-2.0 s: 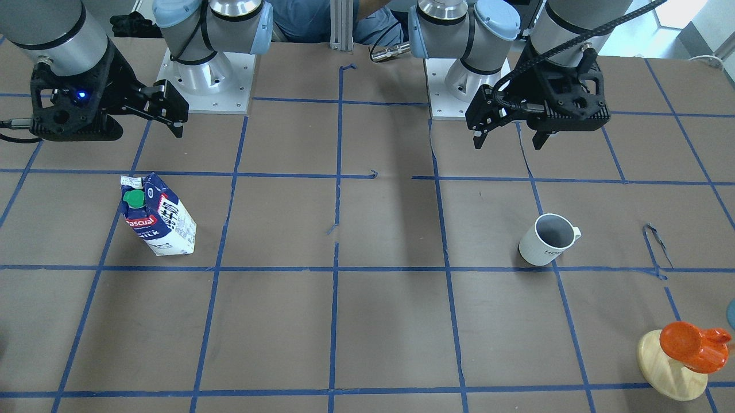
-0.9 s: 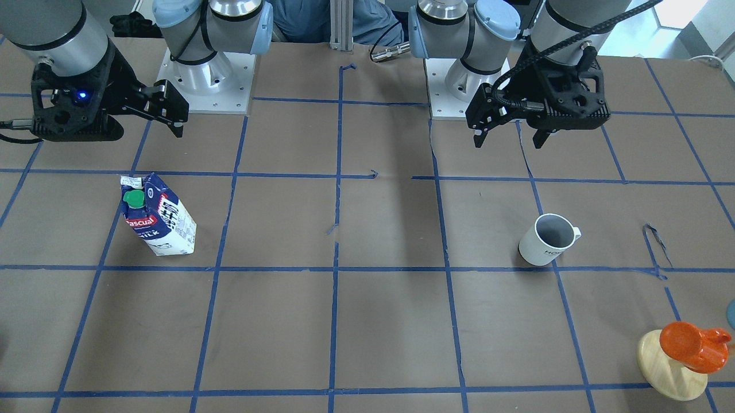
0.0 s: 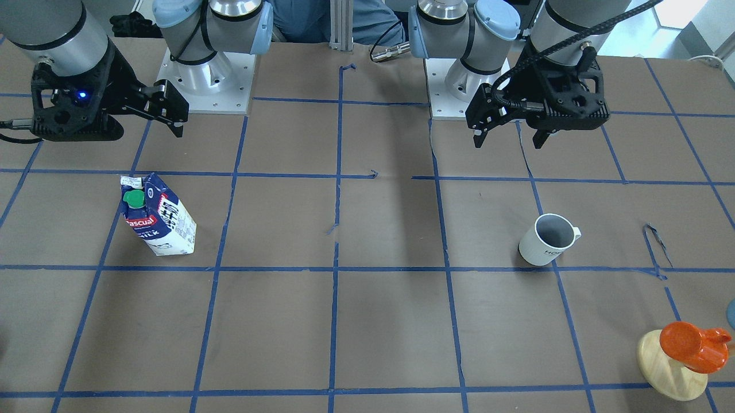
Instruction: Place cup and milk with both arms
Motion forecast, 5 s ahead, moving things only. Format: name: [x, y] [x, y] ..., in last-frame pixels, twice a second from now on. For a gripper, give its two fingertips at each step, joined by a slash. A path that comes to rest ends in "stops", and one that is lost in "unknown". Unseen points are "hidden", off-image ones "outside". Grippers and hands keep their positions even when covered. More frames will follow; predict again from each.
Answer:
white mug: [548, 240] [548, 240] [548, 240] [548, 240] [548, 240] [548, 240] [548, 240] [548, 240] [543, 241] [517, 249] [465, 244]
robot's left gripper: [533, 144]/[479, 143] [533, 144]/[479, 143] [533, 144]/[479, 143] [537, 144]/[484, 145] [556, 157]/[507, 160] [566, 186]/[522, 185] [557, 224]/[516, 218] [547, 235]/[518, 229] [534, 236]/[532, 235] [521, 239]/[519, 239] [453, 235]/[451, 235]
robot's right gripper: [179, 132]/[121, 133] [179, 132]/[121, 133] [179, 132]/[121, 133] [179, 132]/[120, 133] [179, 132]/[120, 133] [178, 132]/[119, 133] [169, 133]/[109, 133] [150, 135]/[90, 137] [127, 140]/[68, 139] [126, 150]/[67, 150] [133, 176]/[75, 180]

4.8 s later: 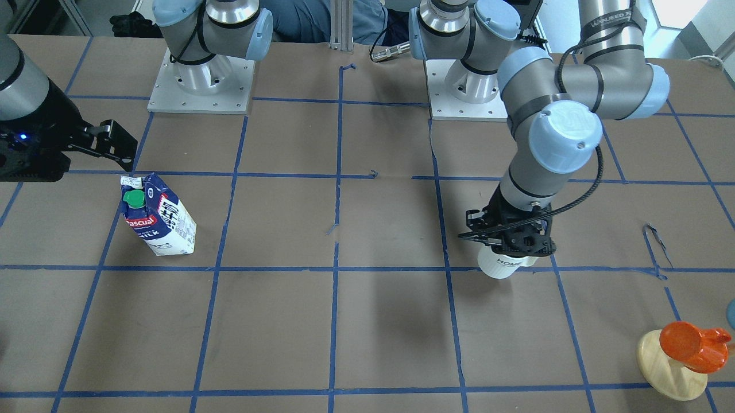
white mug: [504, 252] [427, 234] [383, 212] [345, 194] [339, 193] stops
blue and white milk carton: [158, 216] [158, 216] [158, 216] [158, 216] [157, 217] [157, 219] [178, 222] [208, 218] [254, 202] [288, 190] [296, 189]
robot's left gripper: [491, 240]/[490, 240] [412, 224]/[410, 224] [355, 199]/[353, 199] [324, 182]/[322, 182] [334, 185]/[309, 188] [382, 197]/[334, 197] [462, 168]/[408, 165] [516, 151]/[461, 151] [532, 153]/[478, 153] [540, 156]/[487, 158] [542, 156]/[489, 158]
robot's right gripper: [129, 165]/[71, 166] [139, 182]/[83, 188] [158, 195]/[107, 201] [163, 197]/[115, 201] [161, 198]/[121, 201] [149, 202]/[129, 204] [159, 207]/[139, 206] [221, 196]/[202, 195] [270, 177]/[251, 178] [292, 170]/[274, 171] [298, 169]/[280, 170]

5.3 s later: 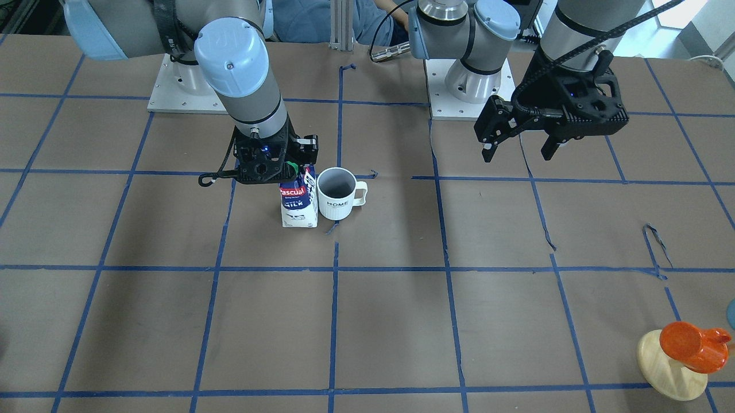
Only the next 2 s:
robot's right gripper: [300, 169]/[277, 170] [296, 172]/[248, 173] [250, 171]/[195, 168] [202, 150]/[143, 148] [183, 145]/[126, 141]

